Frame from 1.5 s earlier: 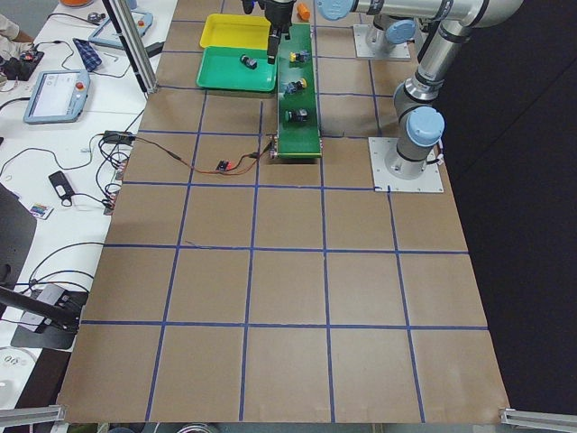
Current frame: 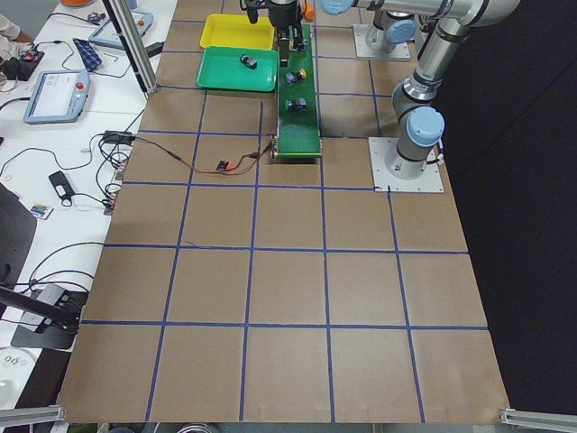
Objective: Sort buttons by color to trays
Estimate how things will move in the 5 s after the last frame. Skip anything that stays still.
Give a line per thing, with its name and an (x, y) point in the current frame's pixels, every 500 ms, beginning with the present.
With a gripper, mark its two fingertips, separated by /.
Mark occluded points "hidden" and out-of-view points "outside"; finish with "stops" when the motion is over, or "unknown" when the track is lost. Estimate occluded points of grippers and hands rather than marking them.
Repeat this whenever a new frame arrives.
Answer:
yellow push button: (298, 47) (282, 33) (258, 24) (251, 26) (252, 28) stops
yellow push button: (296, 76) (295, 73) (295, 70) (295, 67) (294, 65) (294, 62) (294, 59) (294, 57) (294, 54) (291, 50) (271, 37)
green push button: (296, 105) (296, 101) (295, 98) (295, 95) (295, 92) (295, 88) (295, 86) (295, 83) (294, 79) (294, 76) (294, 74)
robot's right gripper: (302, 50)/(302, 45) (284, 37)/(285, 32) (256, 30)/(258, 25) (253, 32)/(255, 26) (252, 31)/(257, 19) (261, 26)/(266, 14) (279, 39)/(280, 27) (290, 57)/(289, 45) (295, 63)/(294, 52) (294, 59)/(293, 52) (279, 46)/(279, 40)

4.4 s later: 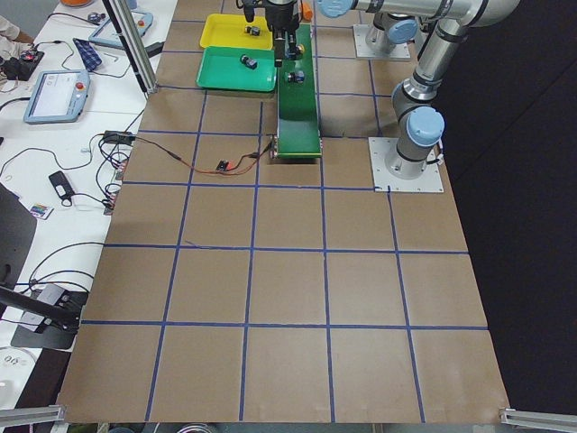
yellow push button: (294, 51) (274, 38) (254, 27) (233, 39) stops
green push button: (294, 77) (294, 74) (294, 71) (294, 68) (294, 65) (294, 62) (294, 59) (294, 56) (293, 54) (291, 47) (288, 39)
robot's right gripper: (294, 60)/(294, 52) (282, 49)/(282, 43) (253, 31)/(255, 26) (240, 34)/(243, 23) (266, 15)/(269, 3) (290, 30)/(290, 20) (298, 43)/(297, 33) (300, 53)/(300, 43) (300, 57)/(300, 46) (302, 58)/(302, 50) (292, 47)/(292, 41)

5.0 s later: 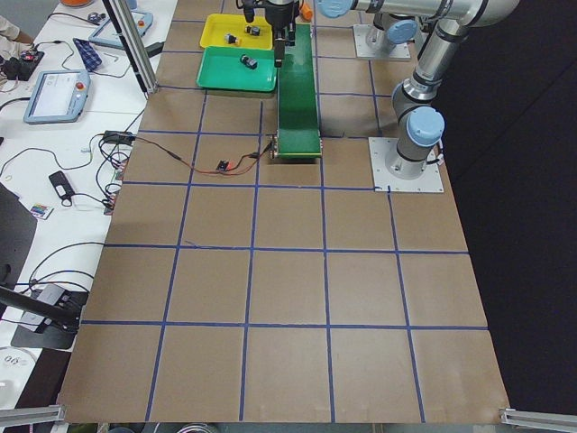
green push button: (288, 39) (274, 47) (259, 55) (252, 64) (252, 71) stops
robot's right gripper: (293, 47)/(293, 42) (272, 43)/(273, 38) (260, 57)/(260, 53) (260, 59)/(261, 52) (268, 42)/(269, 31) (287, 15)/(287, 4) outside outside outside outside outside

